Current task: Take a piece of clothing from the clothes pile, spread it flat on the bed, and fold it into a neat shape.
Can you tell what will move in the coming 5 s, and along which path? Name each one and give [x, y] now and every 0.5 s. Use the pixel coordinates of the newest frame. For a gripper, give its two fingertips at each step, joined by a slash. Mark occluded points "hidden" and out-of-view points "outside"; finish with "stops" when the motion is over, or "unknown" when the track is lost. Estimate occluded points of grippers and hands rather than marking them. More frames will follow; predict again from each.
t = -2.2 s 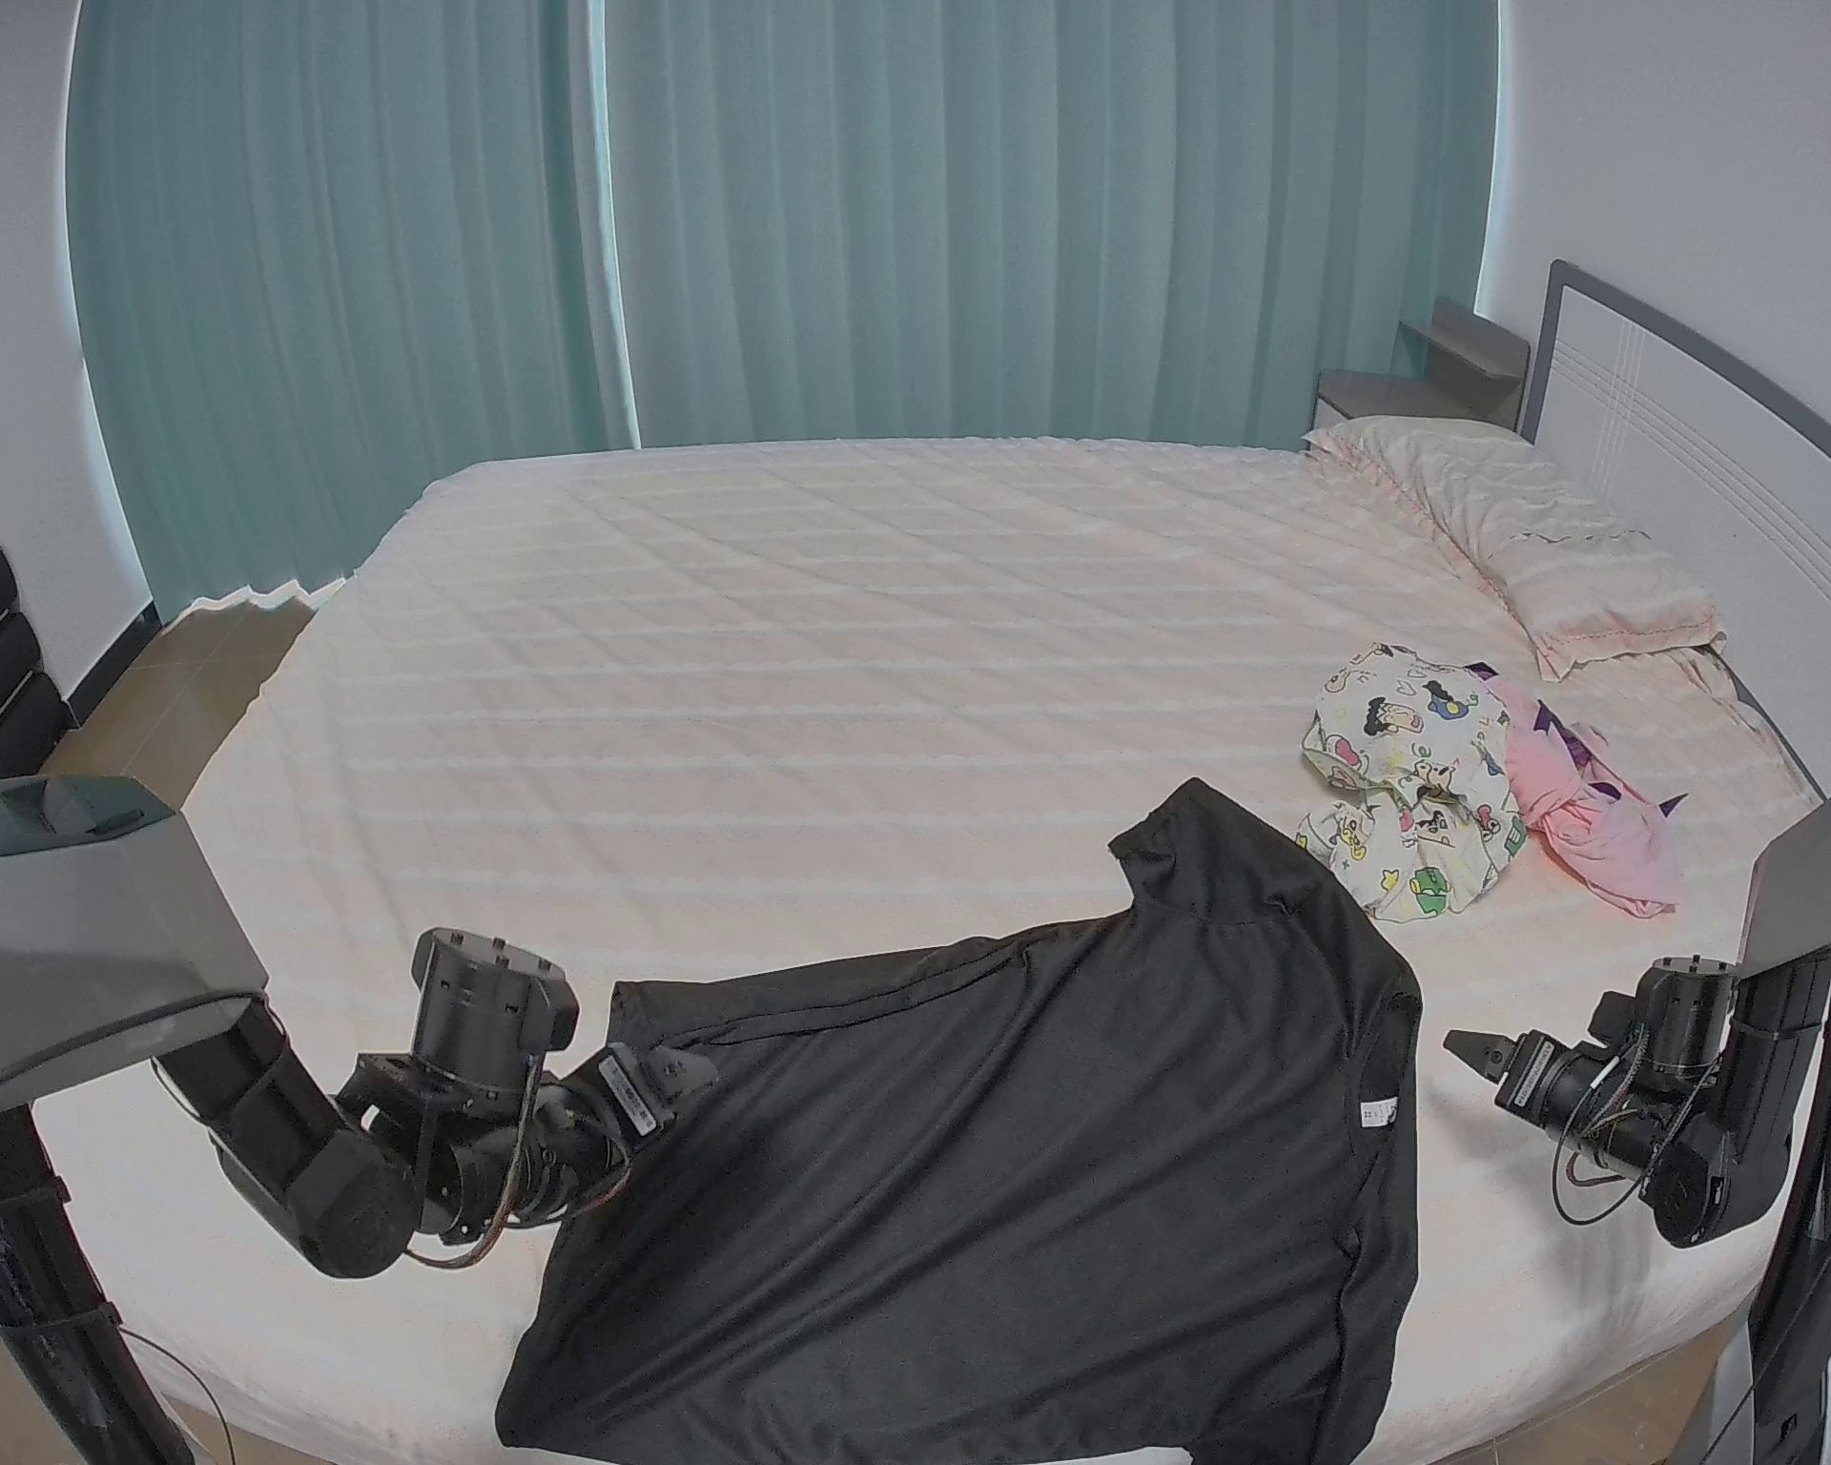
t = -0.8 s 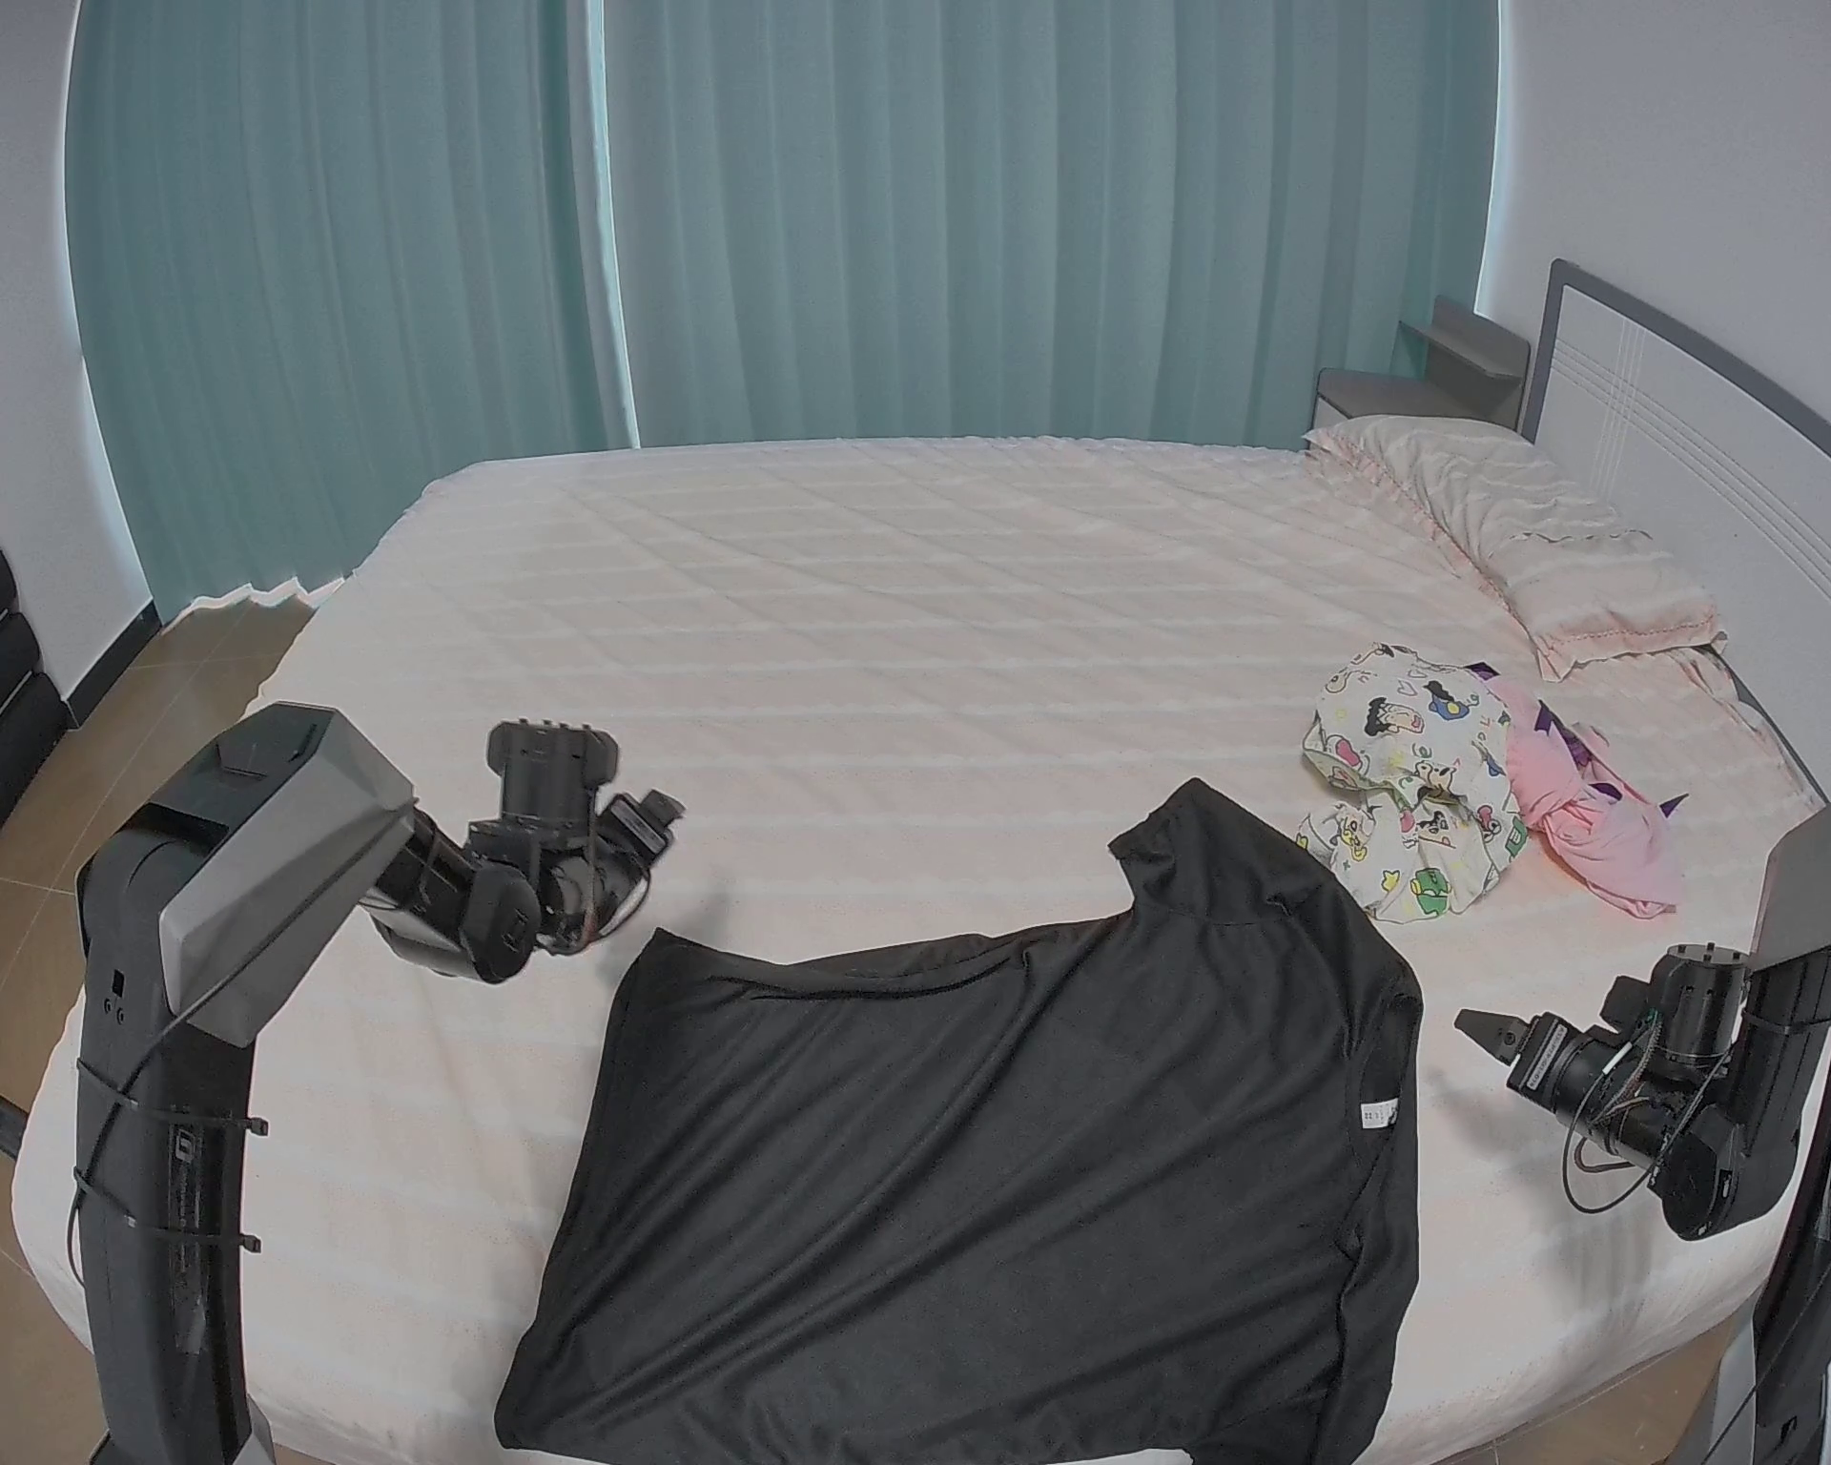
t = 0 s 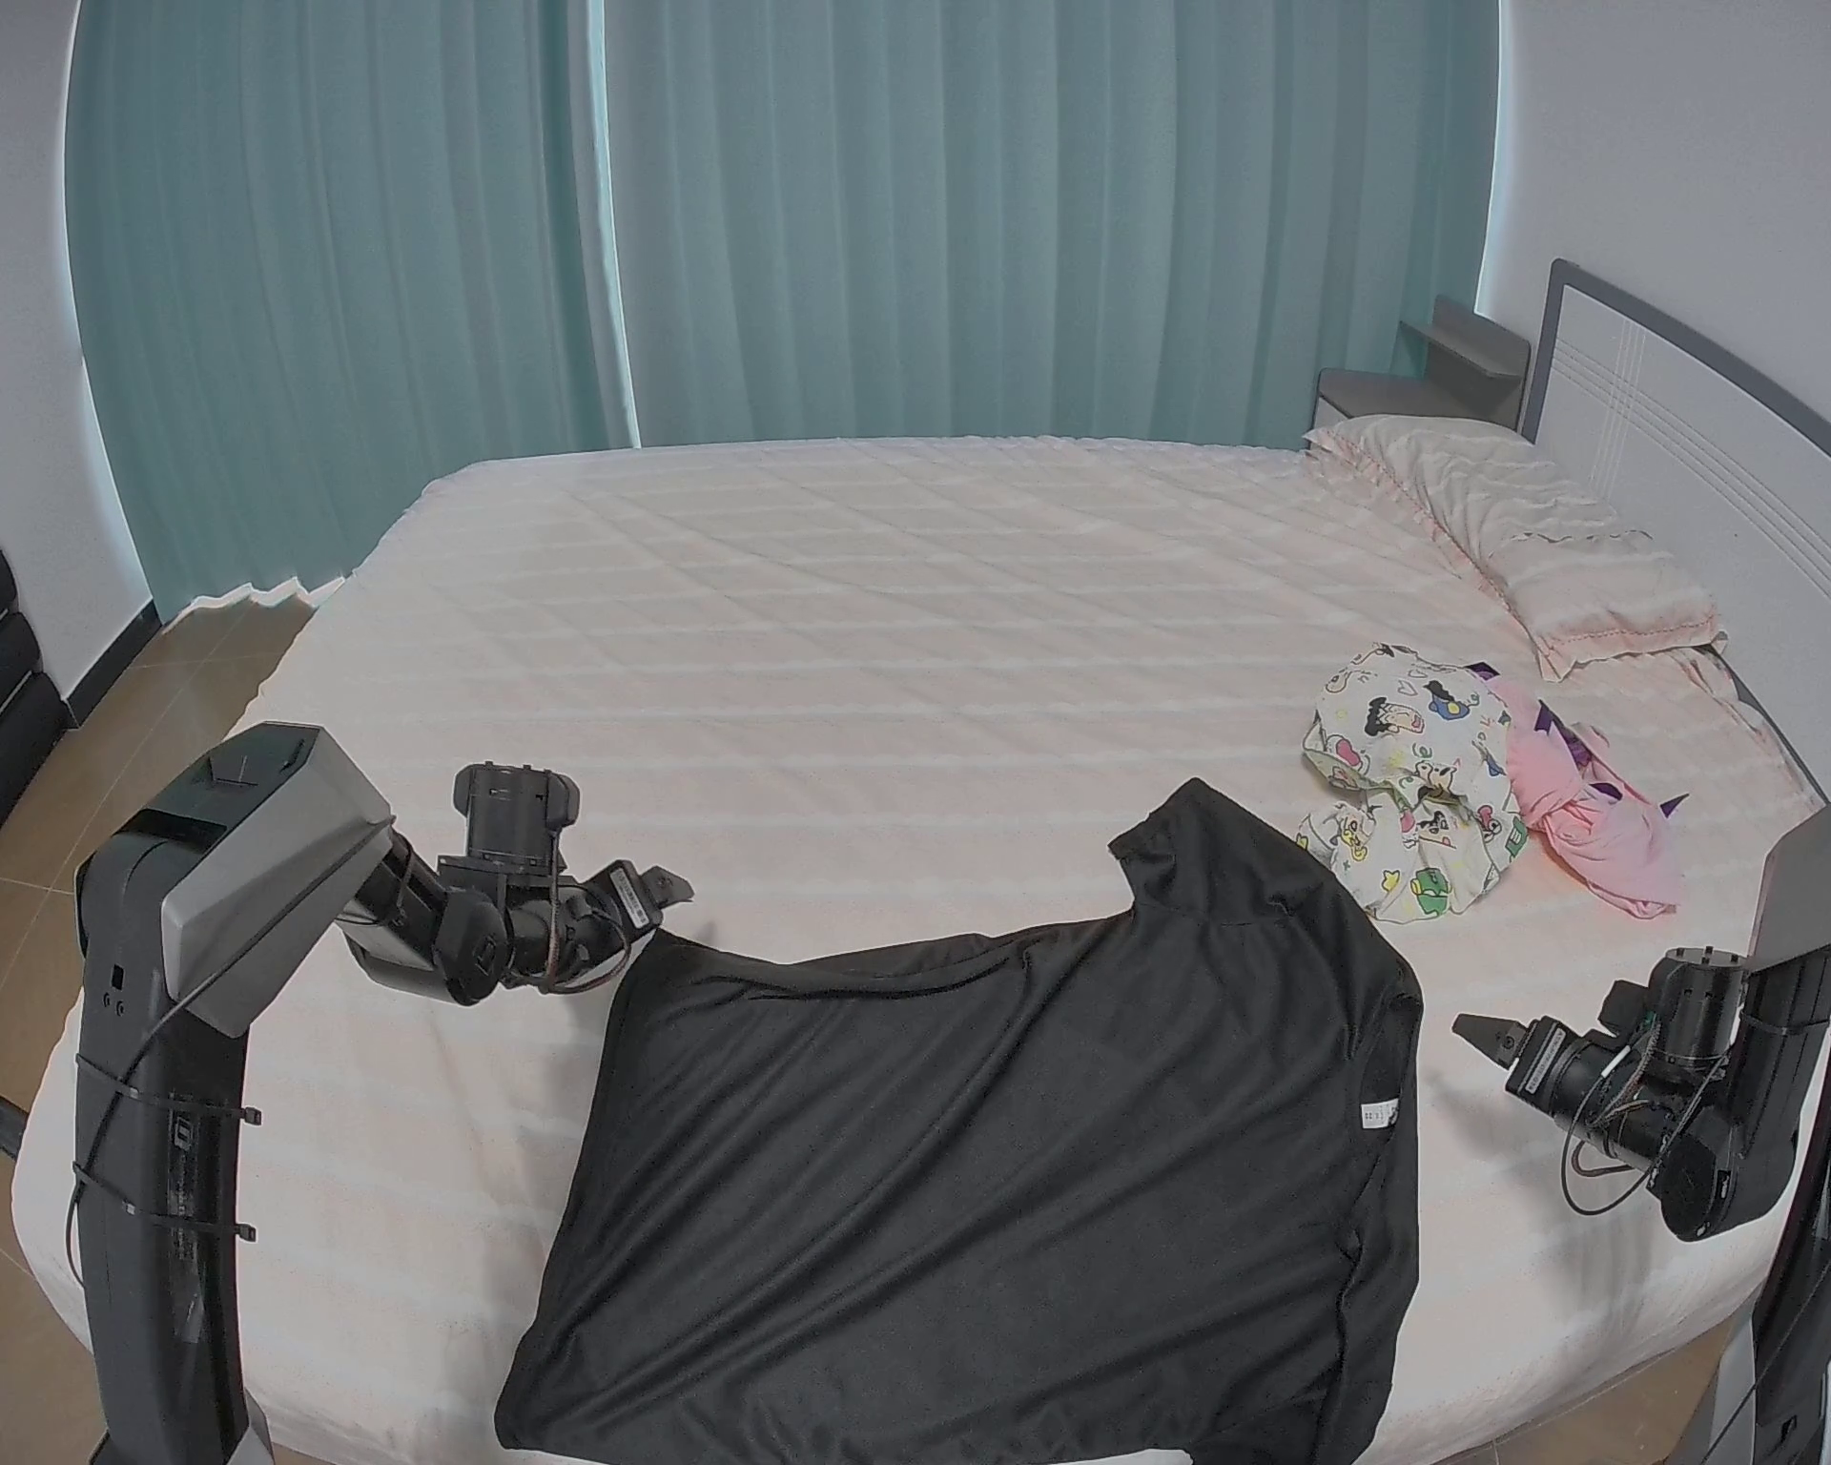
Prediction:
black T-shirt: [1021, 1179] [1021, 1179] [1005, 1169] [989, 1164] [974, 1163] [959, 1162] [957, 1118] [958, 1065] stops
robot's left gripper: [588, 950]/[678, 892] [627, 965]/[723, 928] [624, 910]/[630, 908] [576, 886]/[581, 883] [535, 887]/[564, 871] [512, 952]/[598, 886] [514, 1161]/[603, 1077] [509, 1235]/[600, 1159] [512, 1244]/[612, 1177] [547, 1224]/[583, 1203] [528, 1287]/[535, 1285]
robot's right gripper: [1463, 1020]/[1532, 1066] [1453, 1031]/[1523, 1075] [1453, 1033]/[1523, 1076] [1452, 1034]/[1522, 1078] [1450, 1034]/[1521, 1078] [1450, 1036]/[1520, 1079] [1440, 1043]/[1510, 1087] [1424, 1054]/[1495, 1097] [1403, 1060]/[1473, 1106] [1396, 1062]/[1467, 1108] [1388, 1076]/[1460, 1120]

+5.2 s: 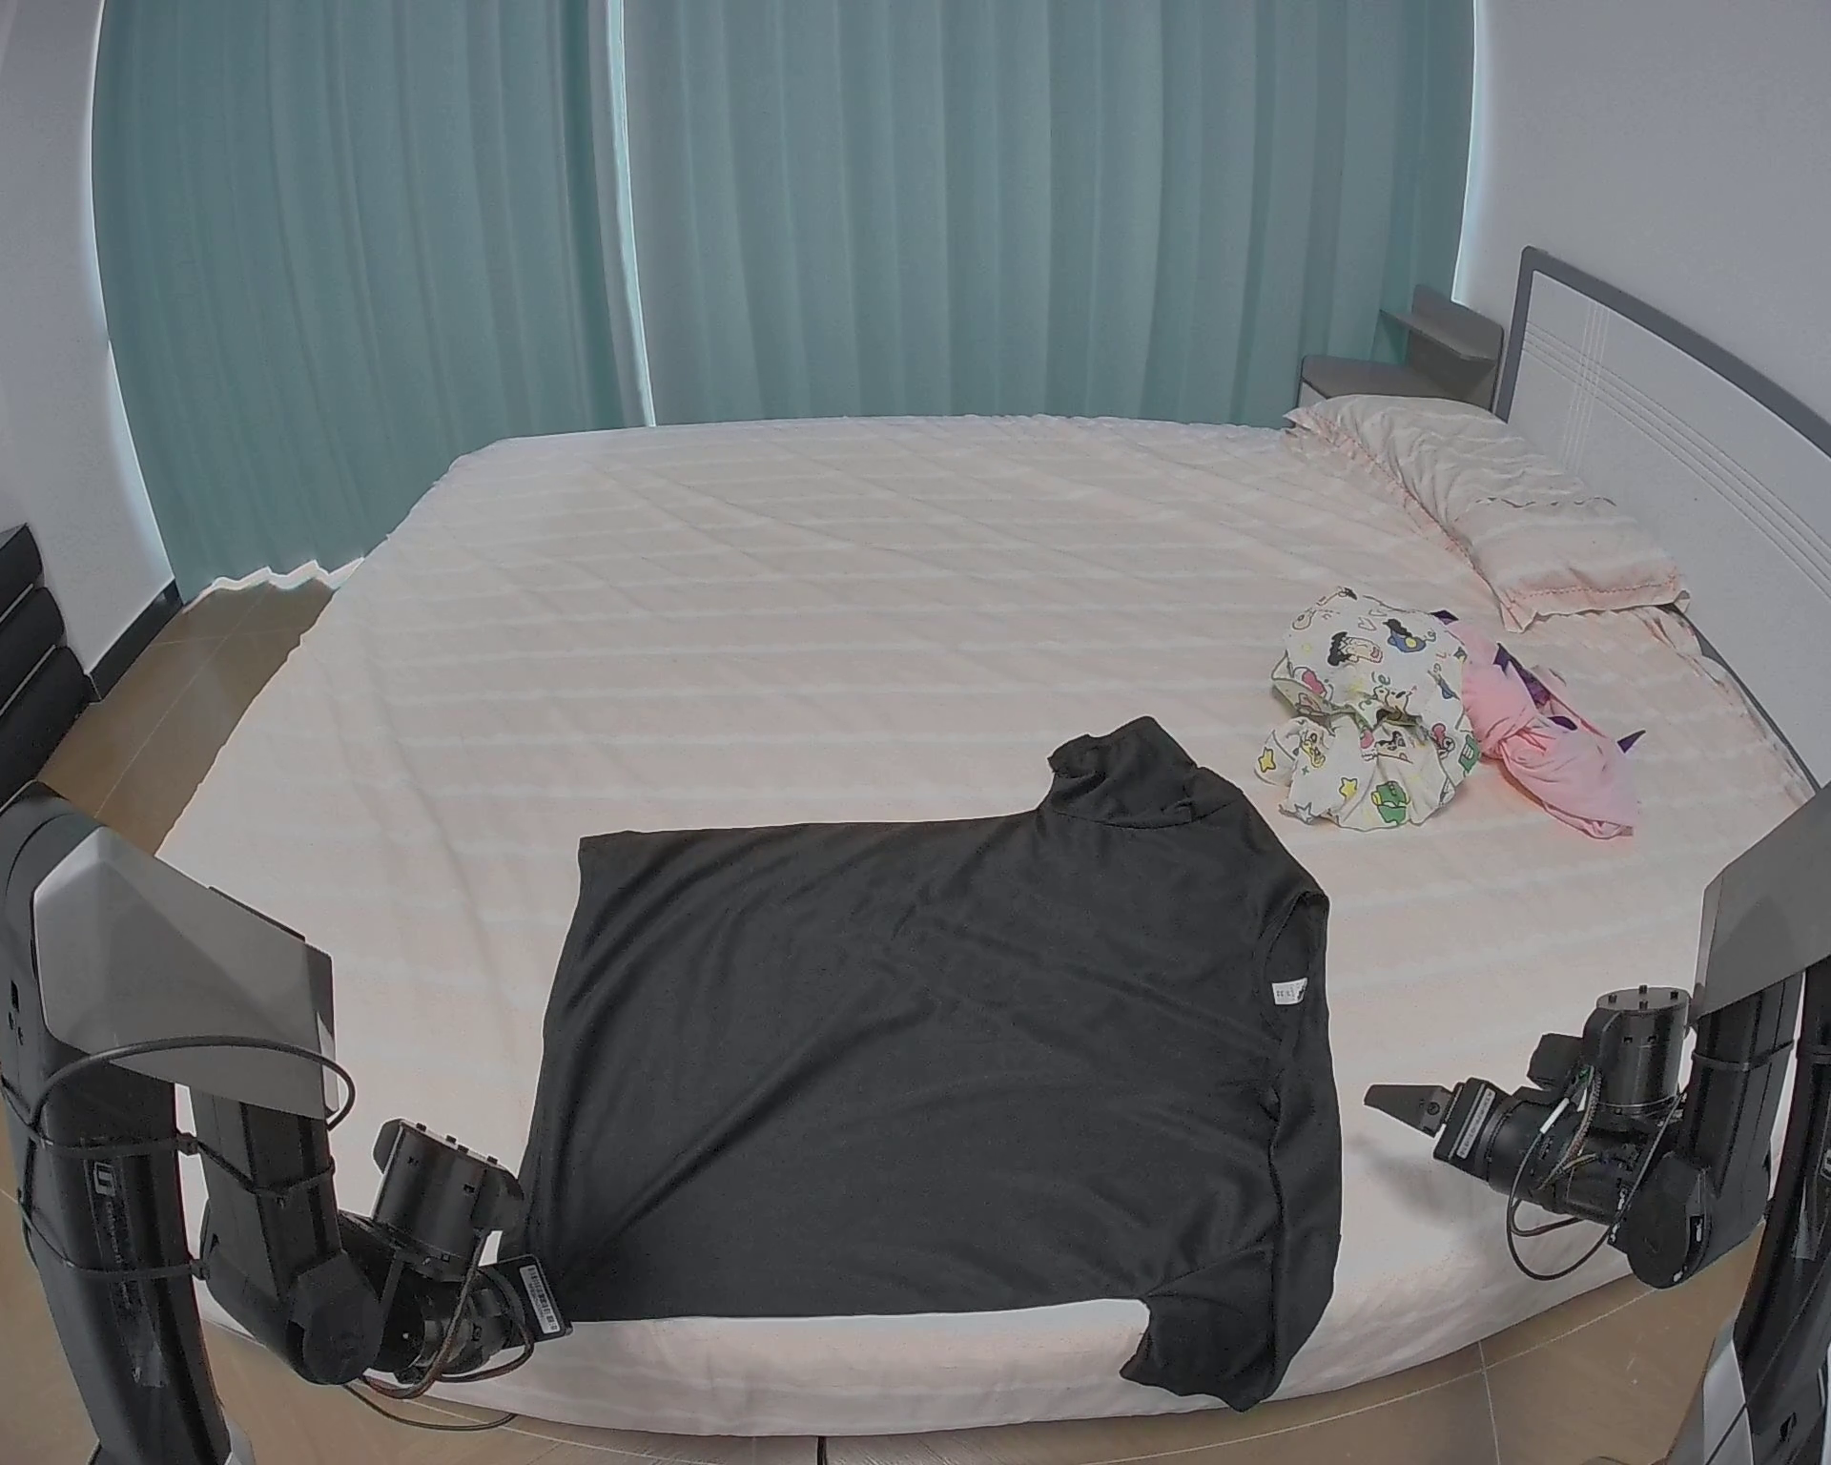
robot's right gripper: [1374, 1090]/[1448, 1132] [1291, 1103]/[1368, 1140] [1285, 1137]/[1390, 1135] [1273, 1168]/[1384, 1148] [1348, 1196]/[1458, 1165] [1428, 1211]/[1532, 1187] [1456, 1178]/[1549, 1166] [1365, 1144]/[1450, 1152] [1391, 1093]/[1396, 1094] [1358, 989]/[1368, 991] [1355, 970]/[1429, 1005]

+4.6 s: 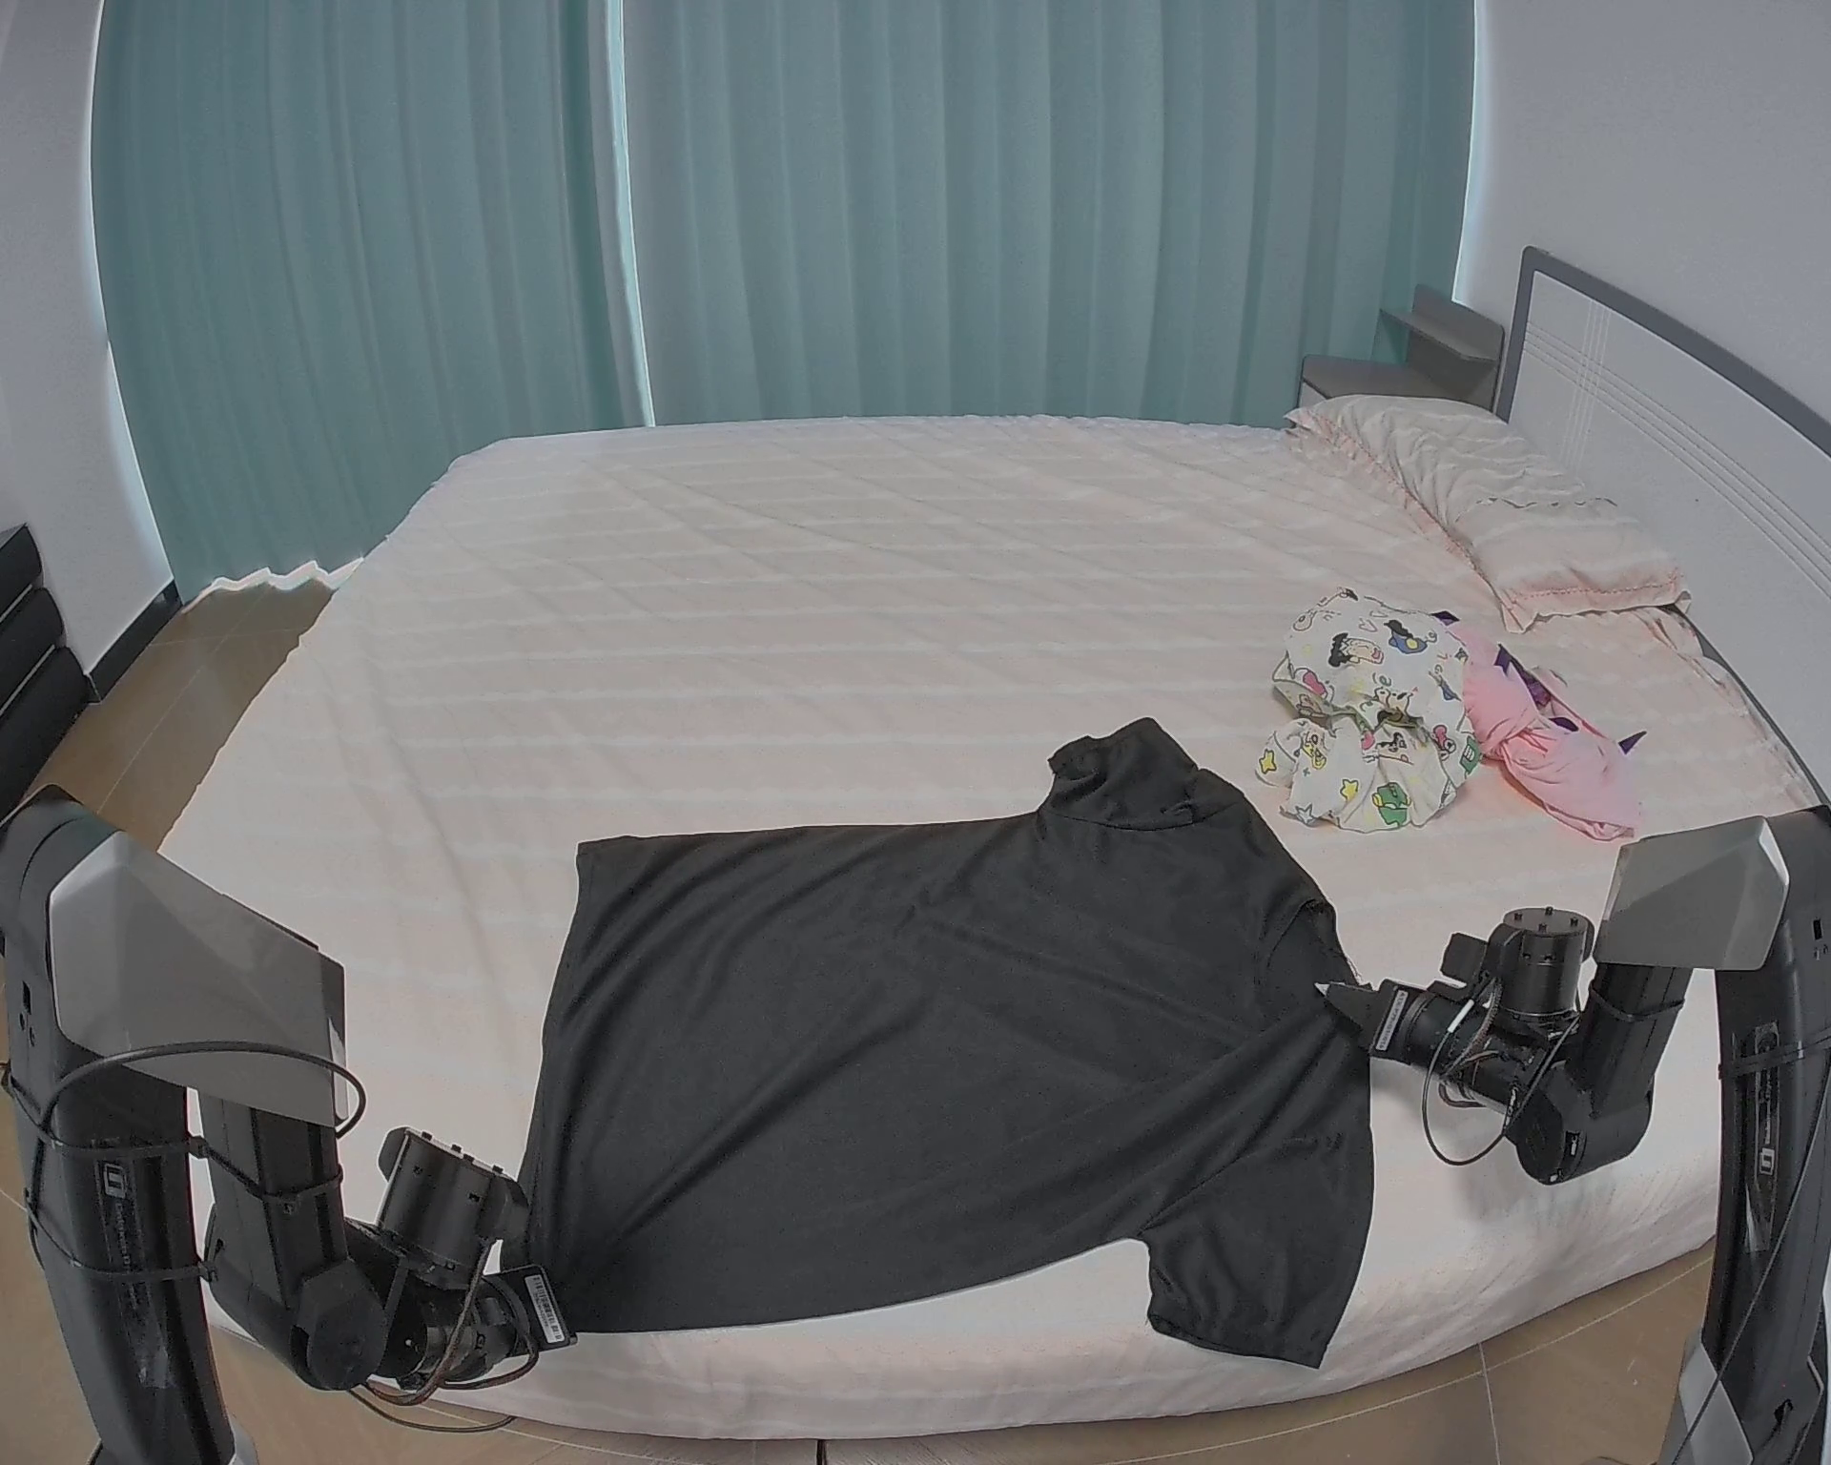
robot's left gripper: [524, 1318]/[531, 1317] [525, 1320]/[532, 1319] [525, 1321]/[532, 1319] [524, 1324]/[531, 1322] [525, 1326]/[532, 1324] [525, 1326]/[533, 1325] [525, 1327]/[533, 1325] [525, 1327]/[532, 1325] [525, 1327]/[533, 1325] [527, 1318]/[534, 1316] [490, 1265]/[498, 1264]
robot's right gripper: [1334, 986]/[1367, 994] [1364, 967]/[1437, 1005] [1289, 1203]/[1378, 1220] [1271, 1261]/[1359, 1269] [1348, 1213]/[1353, 1215] [1352, 1181]/[1386, 1190] [1321, 1222]/[1401, 1229] [1288, 1268]/[1373, 1268] [1321, 1284]/[1343, 1284] [1348, 1300]/[1353, 1300] [1393, 1313]/[1399, 1312]

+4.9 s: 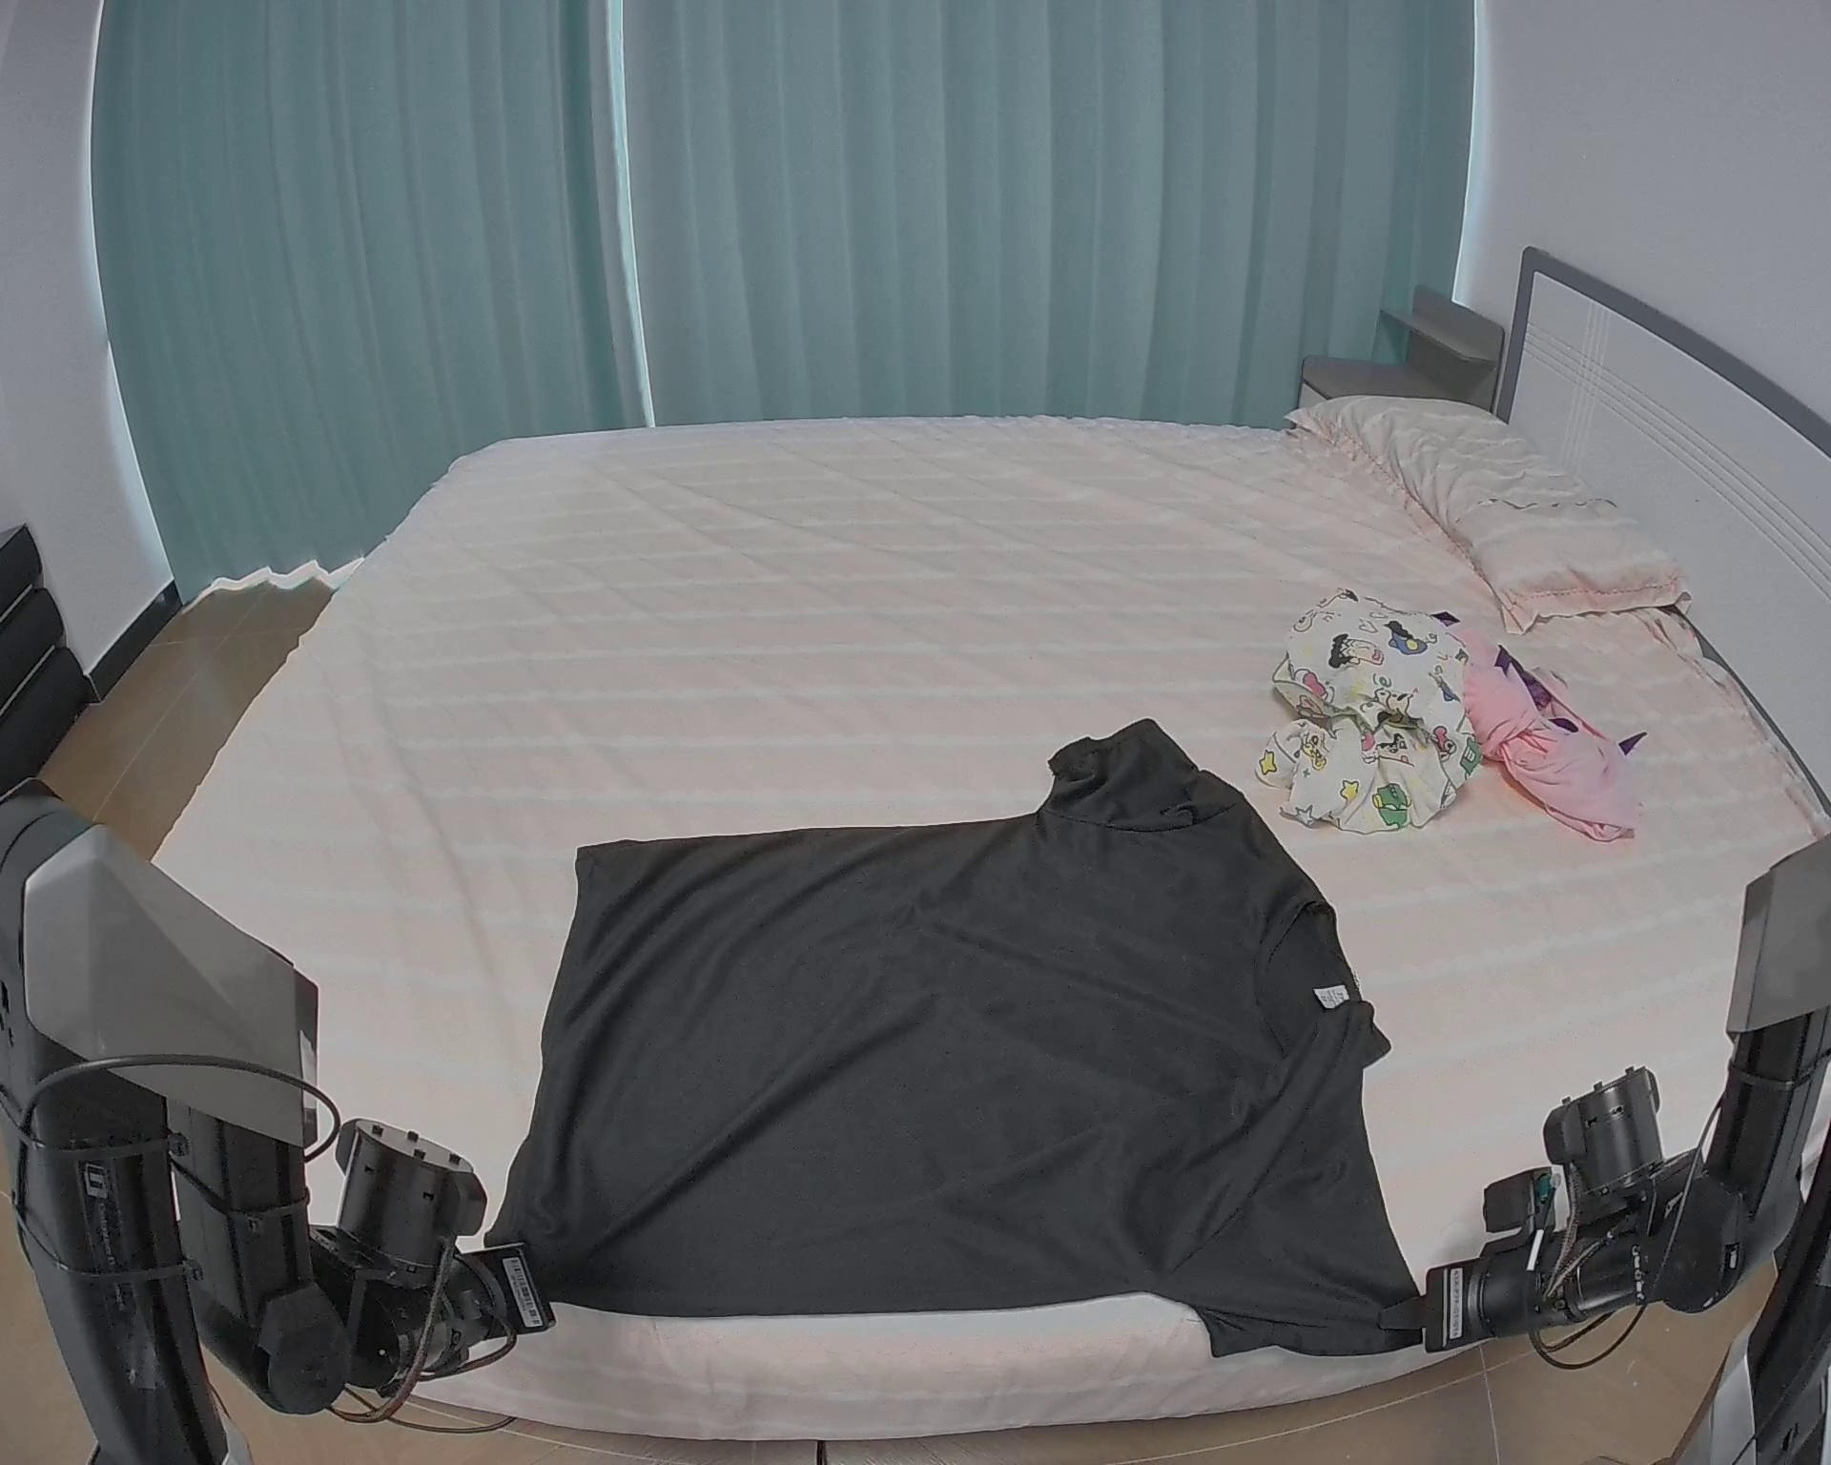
black T-shirt: [970, 1064] [964, 1050] [967, 1039] [958, 1073] [947, 1096] [941, 1130] [941, 1113] [950, 1070] stops
robot's left gripper: [502, 1279]/[509, 1278] [458, 1221]/[465, 1220] [436, 1204]/[444, 1203] [418, 1257]/[426, 1256] [422, 1306]/[430, 1306] [427, 1366]/[436, 1367] [442, 1301]/[451, 1301] [443, 1202]/[451, 1200] [478, 1160]/[486, 1158] [497, 1145]/[505, 1144] [512, 1128]/[519, 1126]
robot's right gripper: [1386, 1321]/[1391, 1320] [1417, 1266]/[1423, 1264] [1455, 1185]/[1461, 1183] [1476, 1244]/[1481, 1242] [1498, 1257]/[1503, 1255] [1498, 1283]/[1503, 1280] [1498, 1205]/[1503, 1203] [1469, 1080]/[1474, 1079] [1419, 1031]/[1424, 1031] [1364, 1017]/[1369, 1017] [1344, 1003]/[1349, 1005]

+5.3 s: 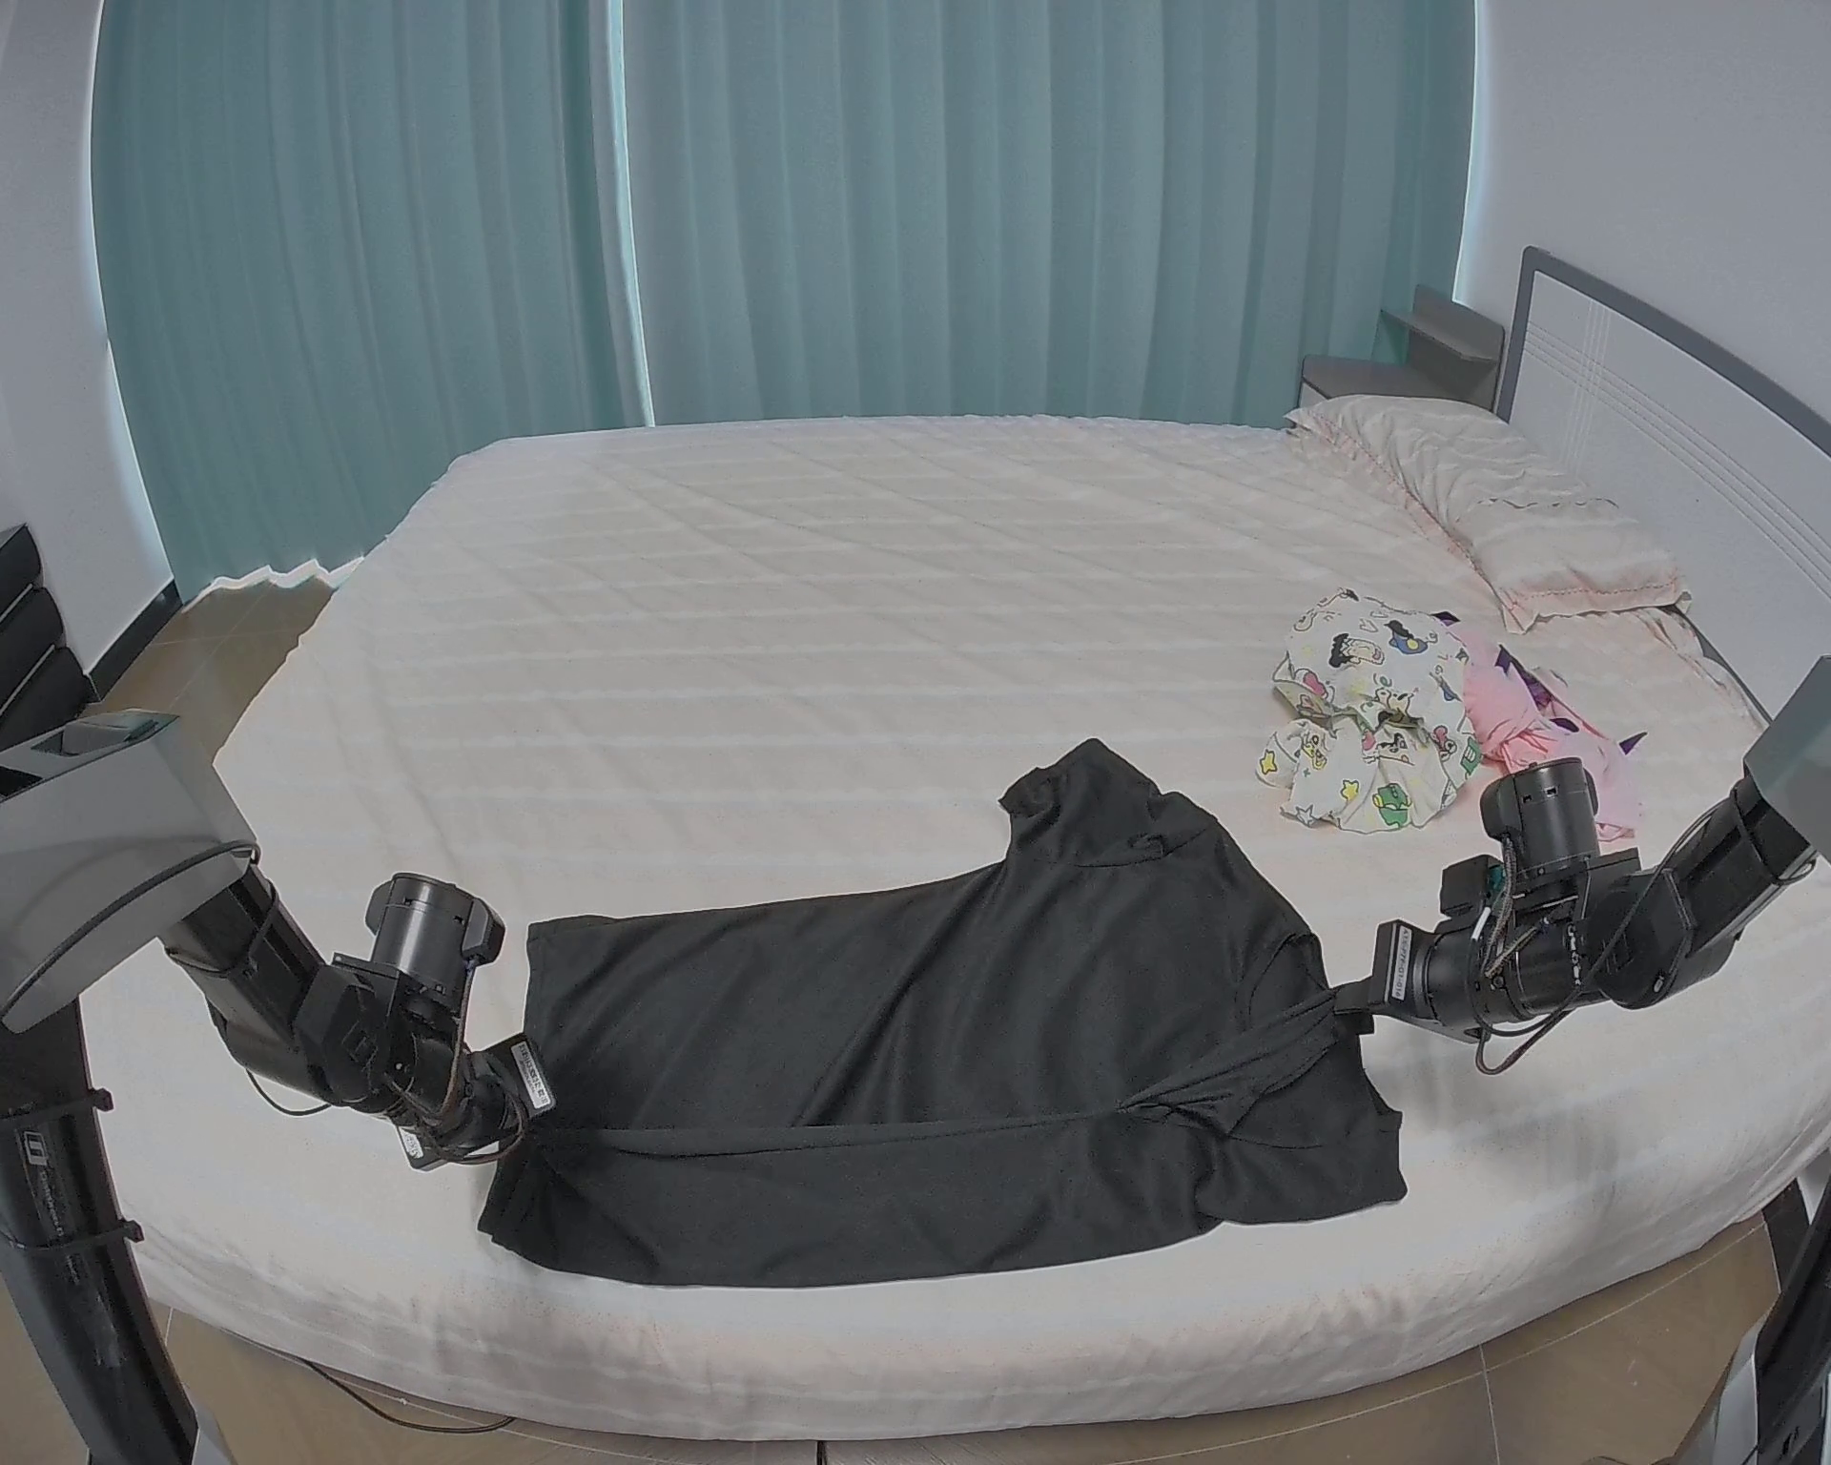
robot's left gripper: [518, 1125]/[524, 1122] [473, 1149]/[580, 1098] [432, 1177]/[534, 1115] [431, 1184]/[529, 1118] [451, 1203]/[546, 1135] [469, 1162]/[563, 1111] [481, 1208]/[579, 1176] [495, 1248]/[501, 1247] [467, 1275]/[473, 1275] [413, 1238]/[515, 1210] [467, 1144]/[554, 1077]
robot's right gripper: [1340, 1001]/[1345, 1002] [1329, 1020]/[1334, 1022] [1345, 1043]/[1351, 1046] [1331, 1105]/[1422, 1141] [1312, 1070]/[1405, 1122] [1318, 1097]/[1407, 1151] [1311, 1108]/[1401, 1159] stops

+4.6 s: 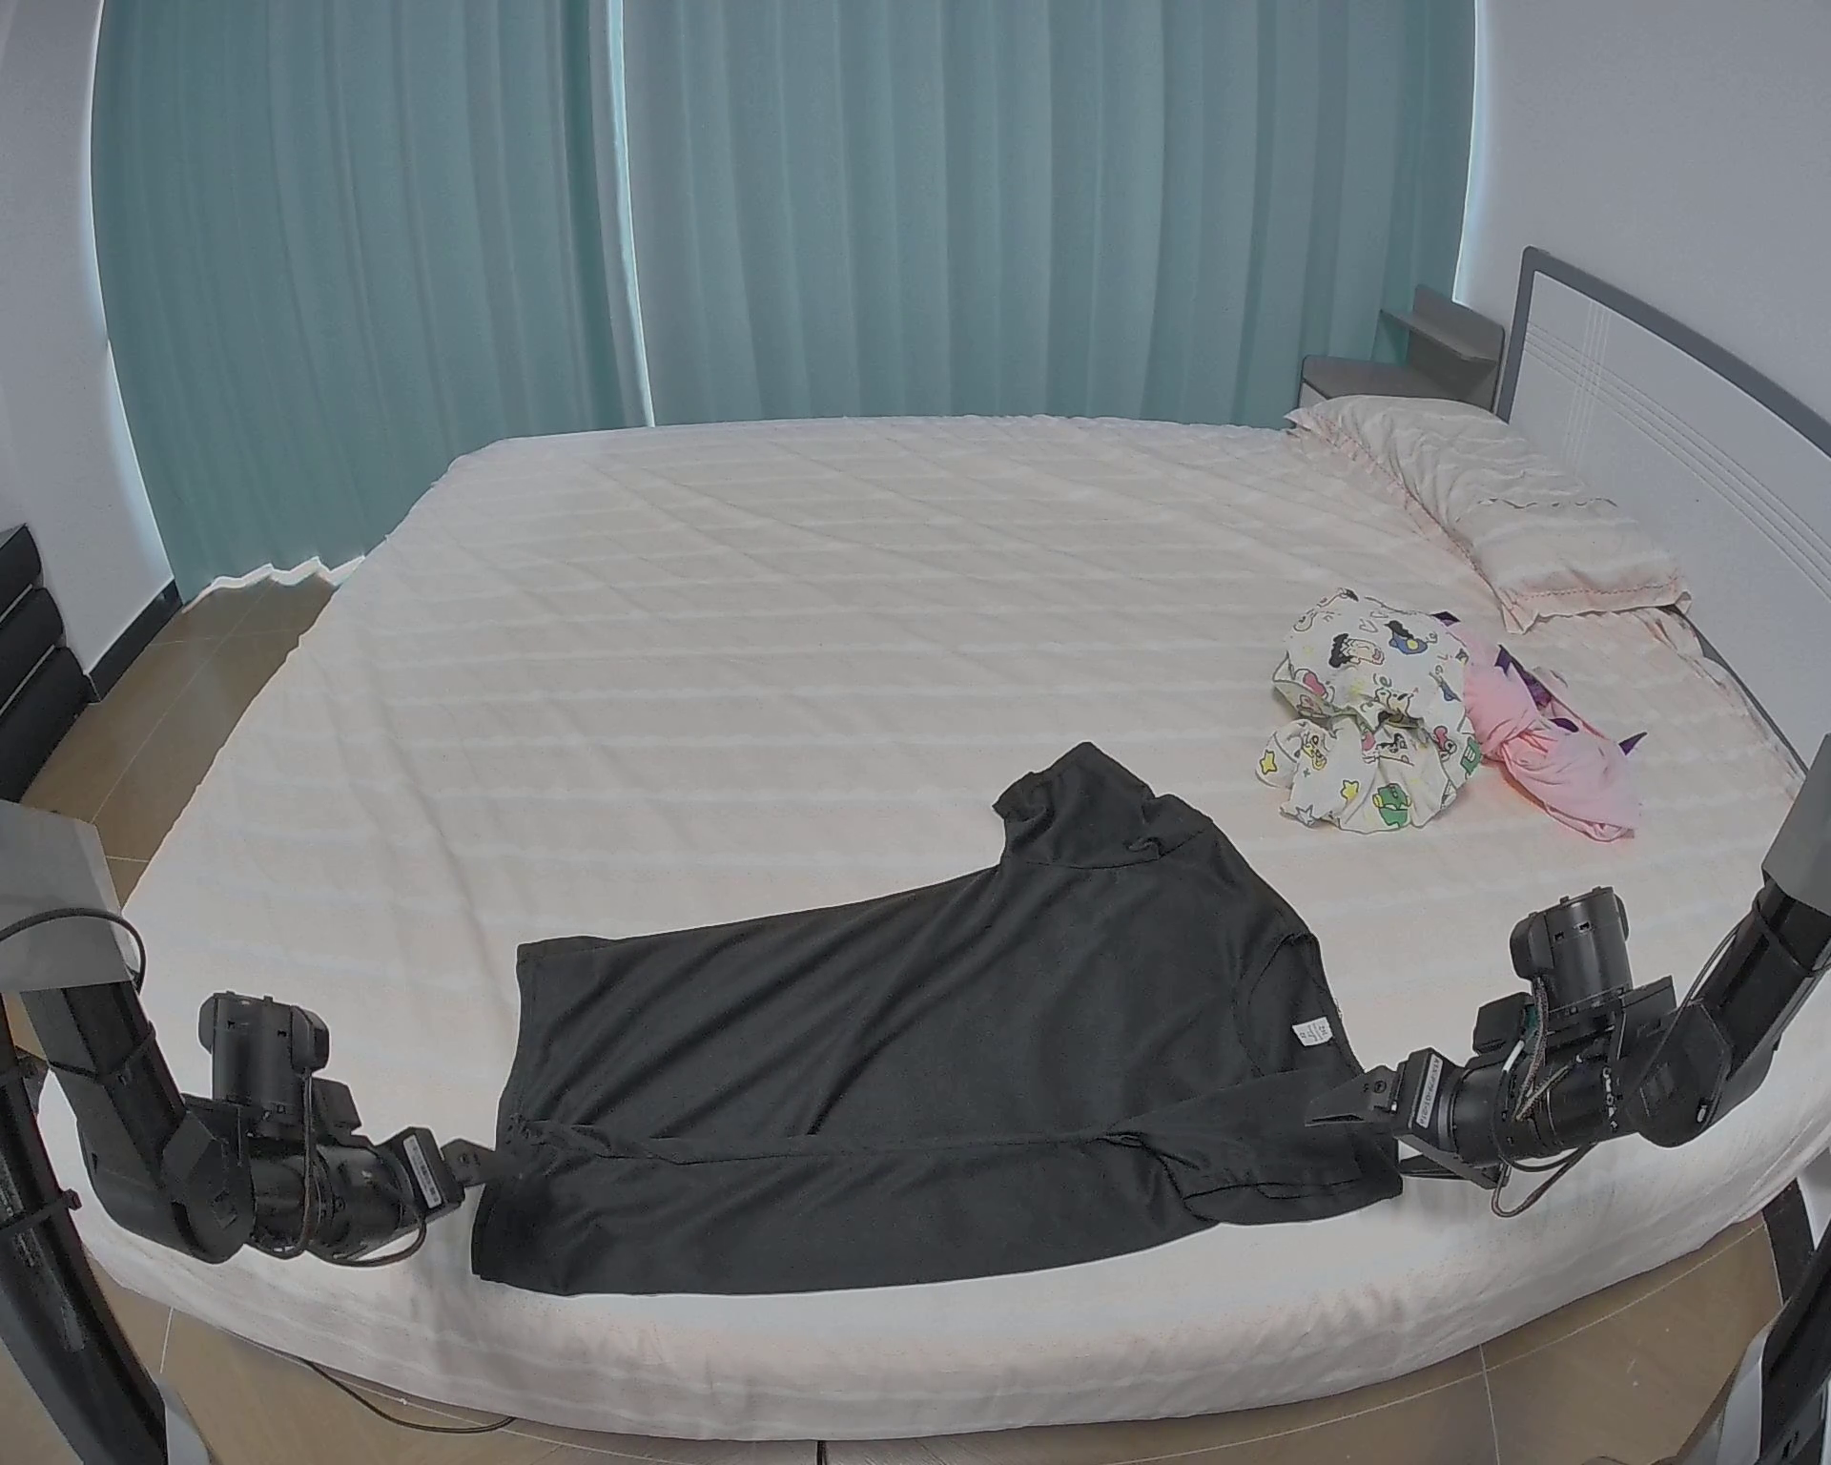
robot's left gripper: [419, 1218]/[514, 1170] [476, 1146]/[563, 1080] [525, 1143]/[548, 1127] [497, 1132]/[502, 1129] [486, 1118]/[491, 1114] [505, 1104]/[577, 1039] [525, 1144]/[602, 1096] [536, 1128]/[560, 1113] [519, 1135]/[524, 1132] [494, 1126]/[499, 1123] [494, 1125]/[499, 1123]
robot's right gripper: [1311, 1112]/[1402, 1162] [1303, 1120]/[1395, 1169] [1304, 1122]/[1396, 1171] [1319, 1084]/[1407, 1135] [1305, 1032]/[1385, 1082] [1292, 1043]/[1371, 1094] [1283, 1054]/[1363, 1102] [1284, 1056]/[1365, 1104] [1287, 1047]/[1367, 1096] [1288, 1034]/[1367, 1078] [1258, 1054]/[1343, 1072]

